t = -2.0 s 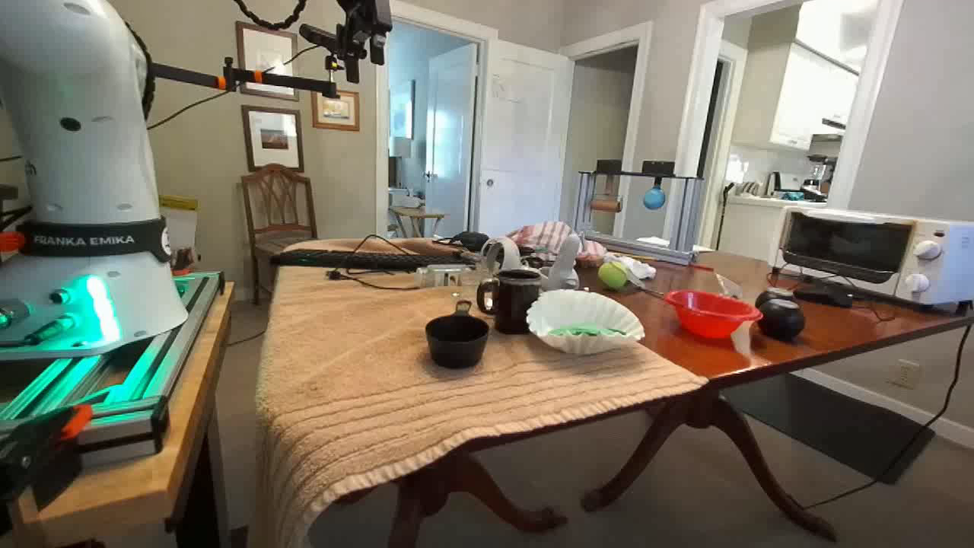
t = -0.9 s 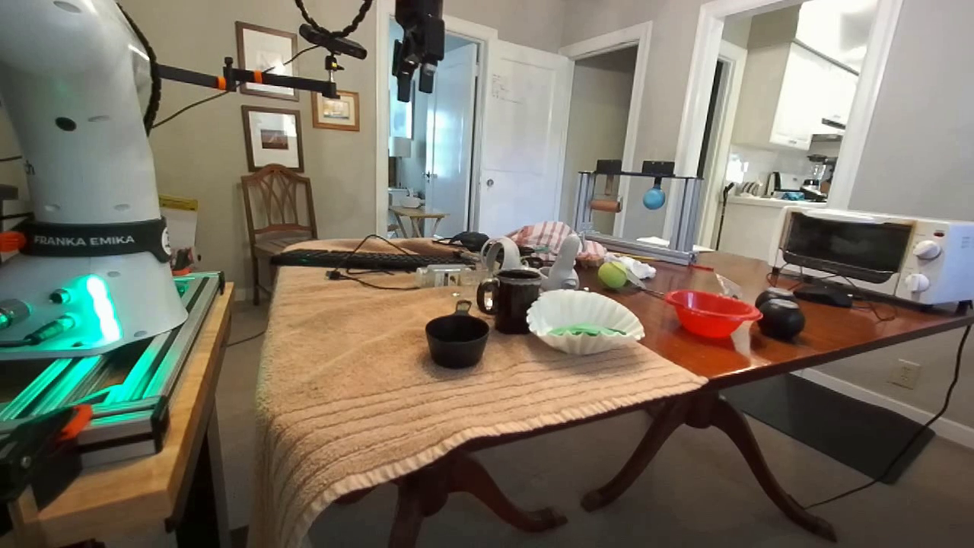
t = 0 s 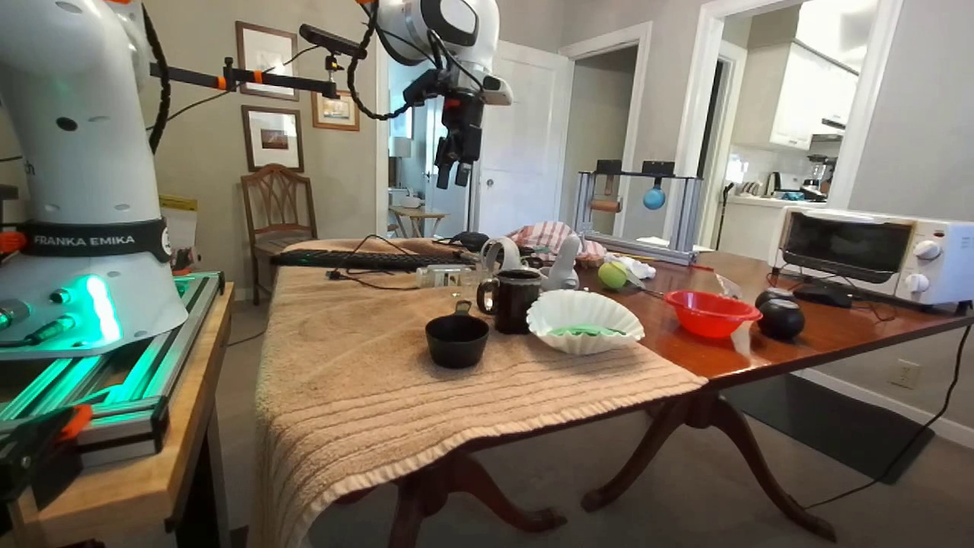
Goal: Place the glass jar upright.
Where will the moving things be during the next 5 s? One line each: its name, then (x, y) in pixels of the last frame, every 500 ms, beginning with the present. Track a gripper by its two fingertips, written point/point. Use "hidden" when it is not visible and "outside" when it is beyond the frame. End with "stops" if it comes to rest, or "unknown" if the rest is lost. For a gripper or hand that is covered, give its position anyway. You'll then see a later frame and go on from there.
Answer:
glass jar: (446, 276) (446, 276) (446, 276) (446, 276) (446, 276) (446, 276) (446, 276) (446, 276) (446, 276) (442, 242) (420, 192)
gripper: (461, 185)/(443, 188) (450, 214)/(434, 216) (445, 245)/(430, 243) (447, 261)/(434, 258) (441, 265)/(428, 262) (434, 272)/(423, 267) (429, 276)/(421, 270) (432, 278)/(425, 273) (430, 279)/(425, 276) (430, 251)/(424, 245) (408, 195)/(403, 188)

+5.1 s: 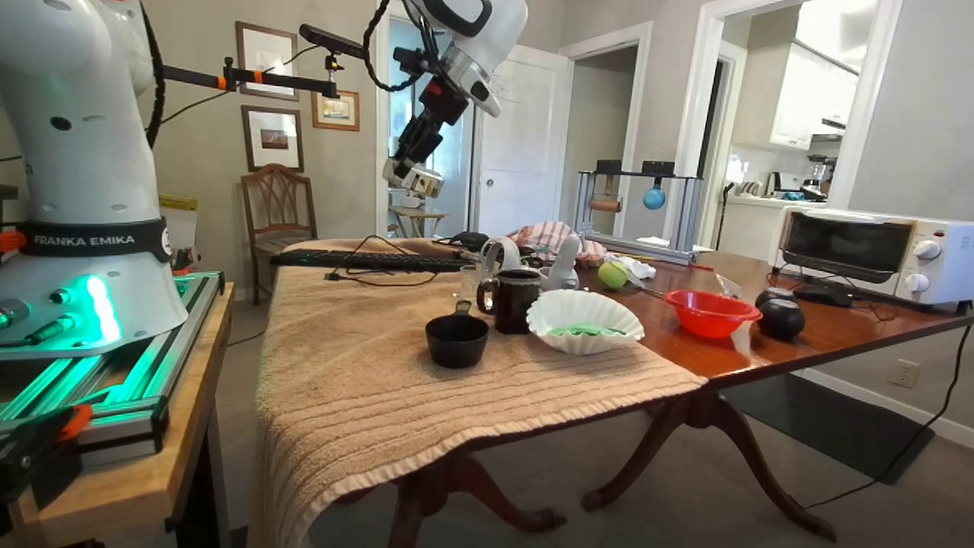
glass jar: (412, 178) (371, 108) (348, 104) (347, 131) (346, 151) (344, 171) (356, 202) (366, 227) (366, 238) (362, 243) (350, 245)
gripper: (399, 177)/(394, 170) (351, 94)/(350, 89) (329, 87)/(332, 83) (328, 110)/(336, 110) (329, 122)/(338, 125) (329, 141)/(340, 144) (339, 185)/(353, 184) (349, 209)/(365, 207) (351, 220)/(368, 217) (346, 225)/(363, 222) (330, 228)/(350, 222)

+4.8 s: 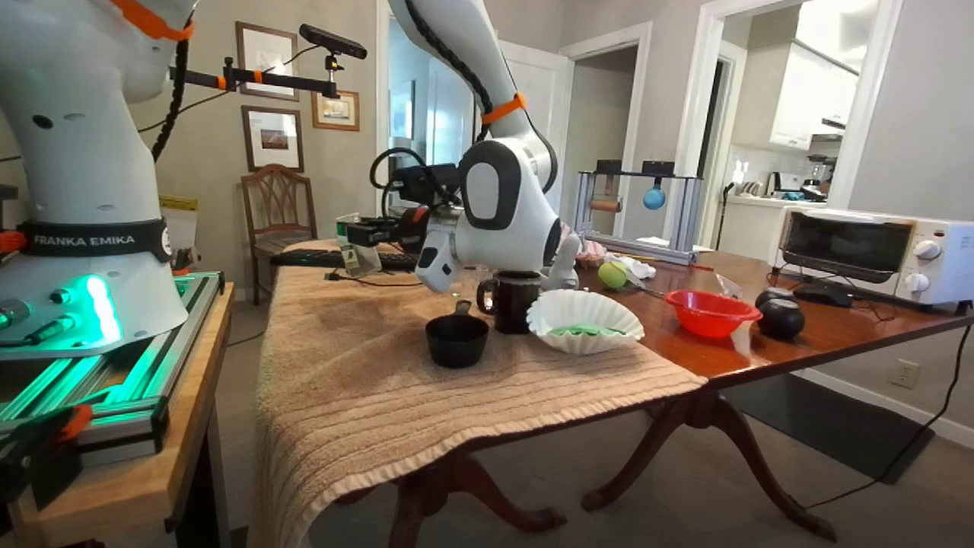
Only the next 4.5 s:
glass jar: (358, 245) (344, 245) (340, 244) (338, 246) (333, 249) (329, 256) (329, 267) stops
gripper: (339, 229)/(358, 224) (318, 227)/(341, 221) (315, 224)/(338, 219) (315, 220)/(340, 217) (315, 225)/(341, 224) (309, 232)/(336, 233) (311, 243)/(338, 244) (313, 252)/(340, 253) (312, 252)/(345, 255) (305, 250)/(356, 255)

